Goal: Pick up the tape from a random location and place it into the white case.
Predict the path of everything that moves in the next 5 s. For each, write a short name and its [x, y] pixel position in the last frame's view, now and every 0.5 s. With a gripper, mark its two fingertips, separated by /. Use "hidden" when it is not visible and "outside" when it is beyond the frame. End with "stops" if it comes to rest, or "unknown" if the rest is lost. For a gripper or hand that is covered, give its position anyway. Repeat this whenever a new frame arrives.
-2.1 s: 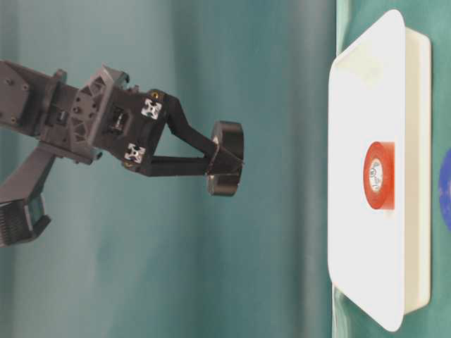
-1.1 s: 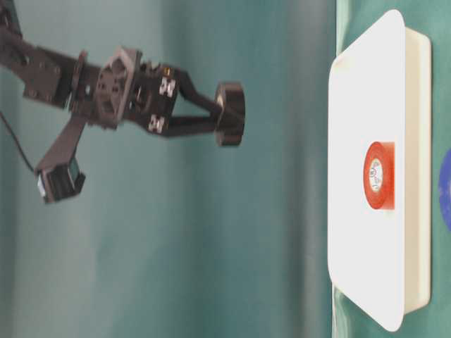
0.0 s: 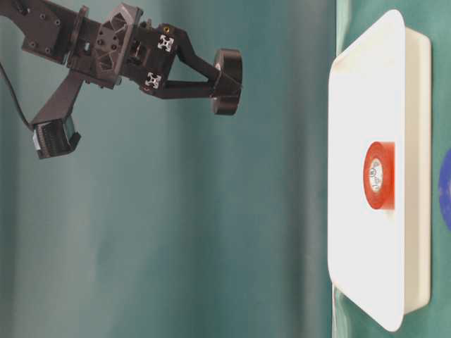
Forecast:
black tape roll: [227, 82] [274, 92] [336, 102] [365, 96] [386, 93] stops
right gripper: [242, 87]/[237, 88] [291, 96]/[286, 97] [357, 107]/[349, 107] [386, 102]/[377, 103] [382, 104]/[372, 104] [328, 97]/[320, 98] [290, 92]/[284, 95] [278, 91]/[272, 96] [266, 90]/[259, 97] [256, 85]/[245, 94] [250, 73]/[228, 87]

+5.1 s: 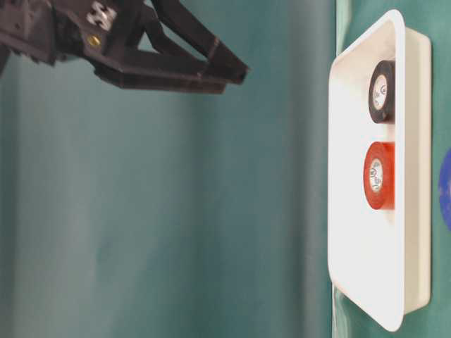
right gripper: [249, 70]/[225, 86] [199, 18]/[189, 43] outside outside outside outside outside outside outside outside outside
left gripper: outside outside outside outside outside outside outside outside [216, 192]/[226, 207] [228, 194]/[231, 202] [249, 199]/[238, 192]

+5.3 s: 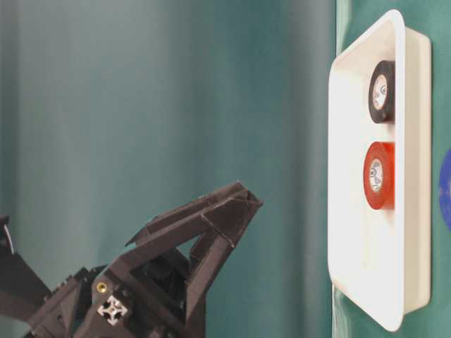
blue tape roll: [450, 193] [450, 193] [450, 193] [450, 193] [450, 193] [450, 193] [450, 193] [450, 193] [450, 195] [449, 199] [445, 204]
left gripper: [262, 202]/[243, 187] [264, 212]/[247, 193] [265, 217]/[249, 196] [269, 215]/[252, 194] [324, 213]/[297, 193] [450, 224]/[419, 200] [450, 217]/[450, 193] [450, 209]/[450, 187] [450, 206]/[450, 190] [450, 204]/[450, 197] [450, 208]/[450, 201]

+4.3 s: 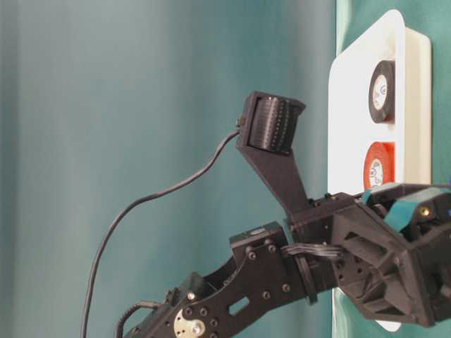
blue tape roll: [450, 197] [447, 202] [370, 211] [235, 214] [168, 215] [152, 218] [143, 222] [162, 224] [170, 240] [175, 253] [213, 253]
left gripper: [450, 202]/[450, 195] [450, 207]/[450, 200] [389, 217]/[380, 210] [257, 221]/[244, 215] [185, 221]/[174, 216] [166, 224]/[157, 219] [155, 226]/[147, 221] [173, 220]/[167, 216] [181, 237]/[175, 233] [186, 249]/[181, 245] [227, 248]/[221, 244]

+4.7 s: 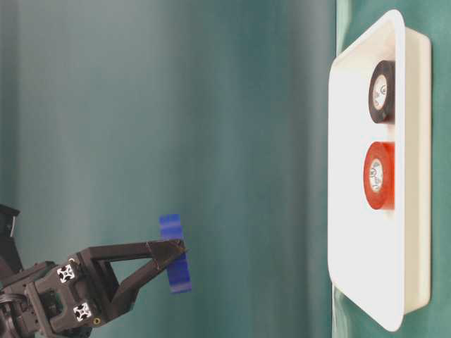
blue tape roll: [175, 254] [241, 253] [307, 252] [364, 251] [382, 250] [389, 250] stops
left gripper: [187, 249]/[181, 245] [257, 248]/[250, 244] [327, 246]/[319, 243] [385, 244]/[376, 241] [392, 244]/[383, 241] [358, 246]/[350, 242] [293, 249]/[286, 243] [227, 252]/[220, 245] [211, 275]/[206, 261] [195, 297]/[192, 276] [187, 313]/[183, 293]

